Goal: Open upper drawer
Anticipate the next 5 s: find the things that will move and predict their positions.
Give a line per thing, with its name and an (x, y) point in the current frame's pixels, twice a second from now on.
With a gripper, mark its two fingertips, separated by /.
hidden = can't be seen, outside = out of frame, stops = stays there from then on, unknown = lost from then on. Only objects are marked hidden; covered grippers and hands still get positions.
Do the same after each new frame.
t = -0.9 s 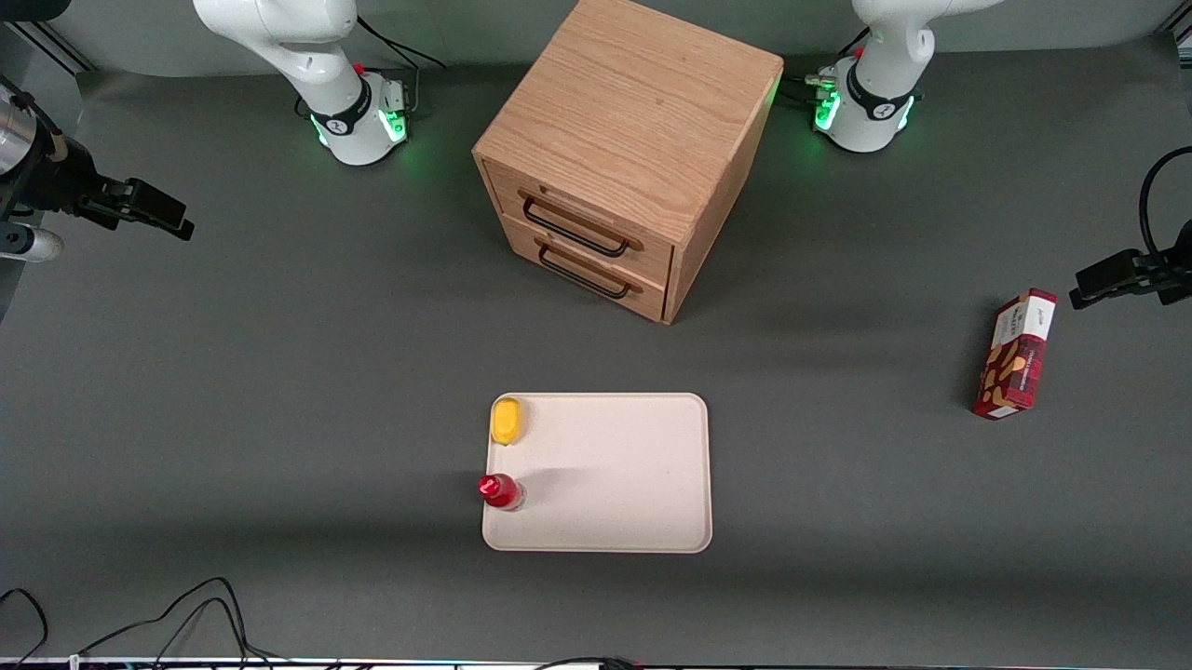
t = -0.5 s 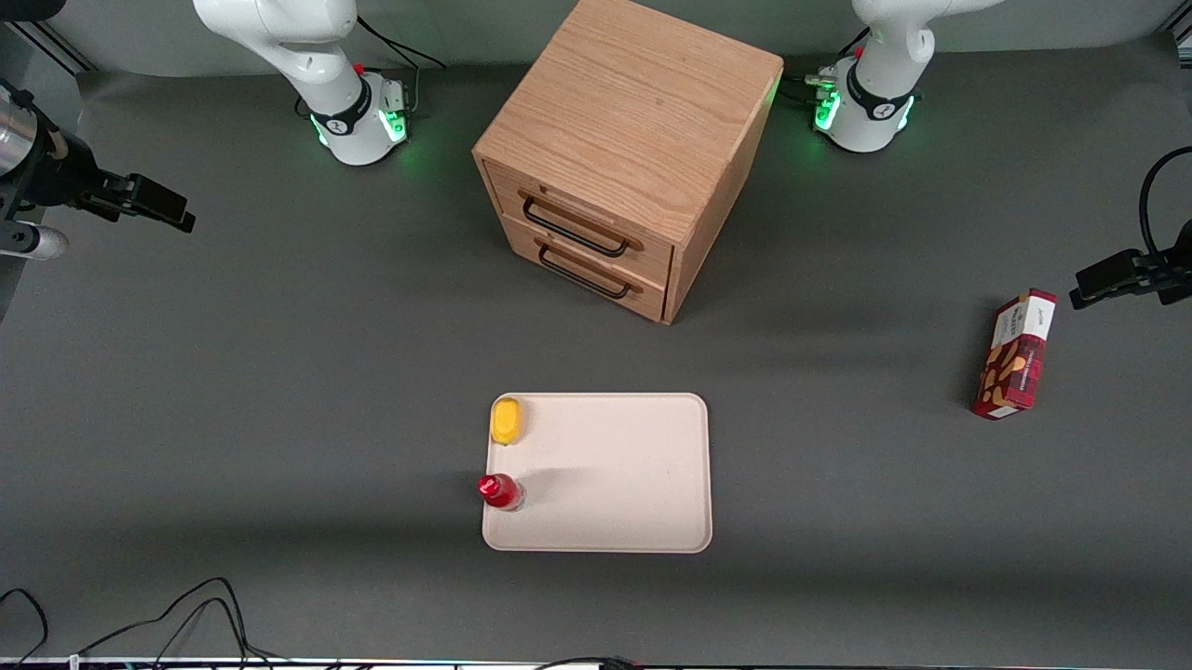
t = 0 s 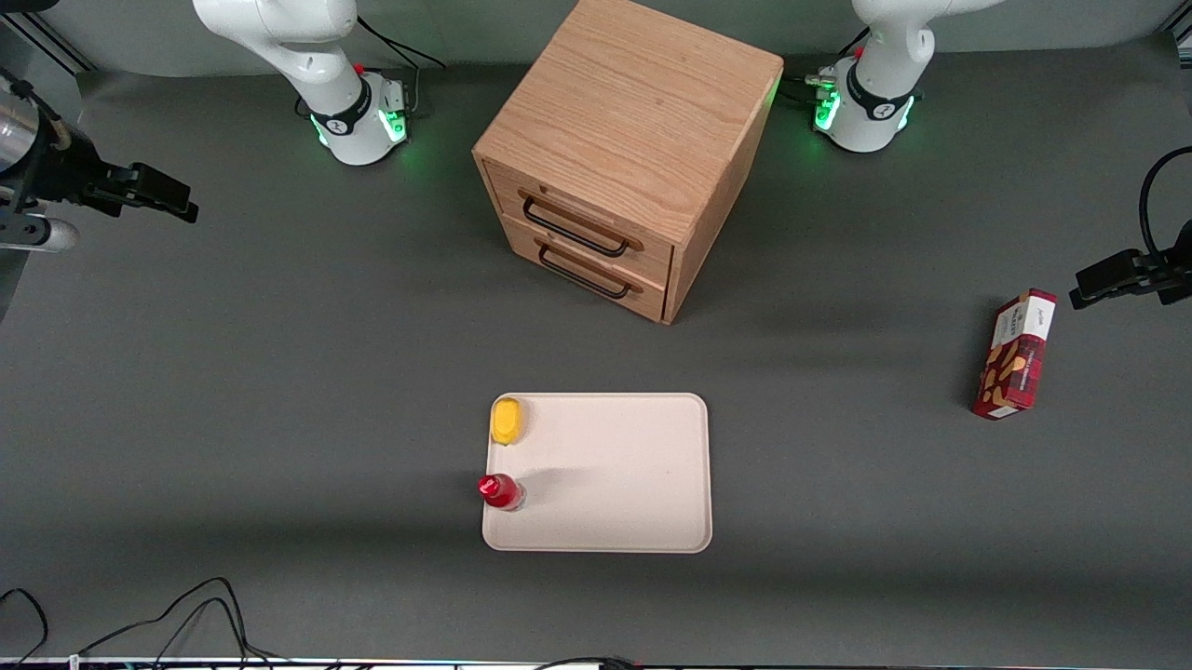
wooden upper drawer with black handle: (620, 153) (620, 153) (620, 153) (620, 153) (620, 153) (620, 153) (612, 167) (592, 202) (574, 232) (557, 261) (542, 285)
gripper: (126, 210)/(196, 216) (185, 220)/(248, 193) (353, 242)/(397, 188) (490, 273)/(522, 217) (527, 269)/(555, 218) (542, 267)/(571, 218) (544, 280)/(572, 232) (524, 336)/(556, 290) (497, 368)/(530, 324) (471, 403)/(505, 362) (442, 424)/(477, 380)

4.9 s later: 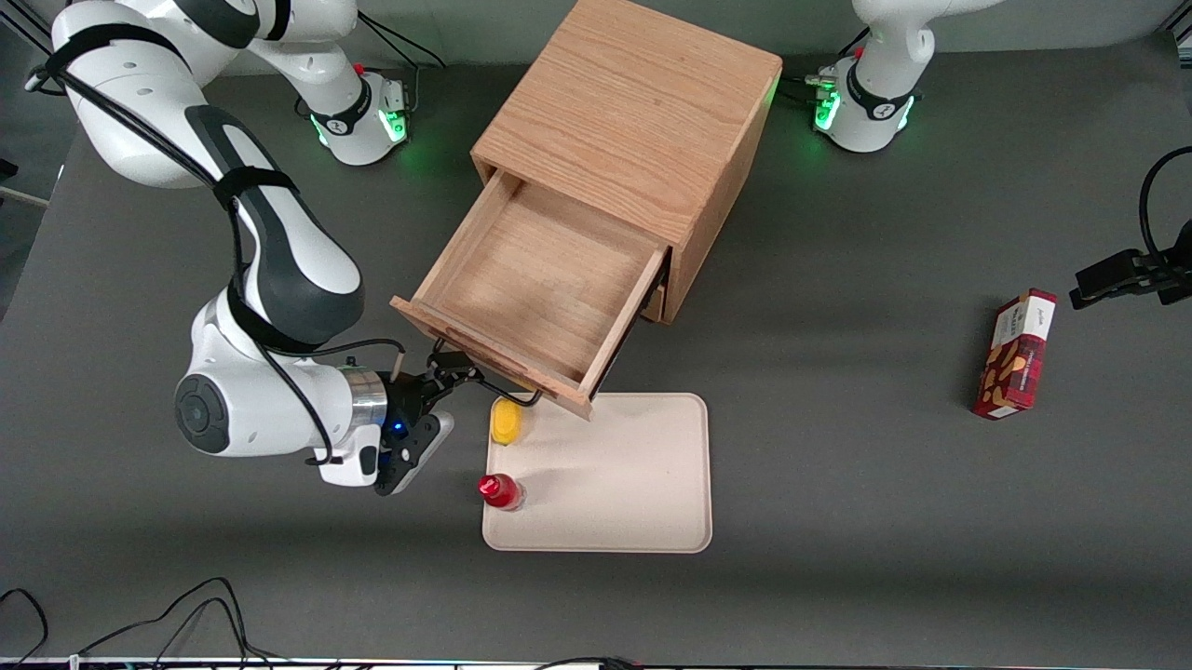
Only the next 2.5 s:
gripper: (445, 421)/(479, 377) (408, 434)/(448, 385) (309, 358)/(369, 315) (116, 221)/(191, 202) (150, 199)/(221, 195) unknown

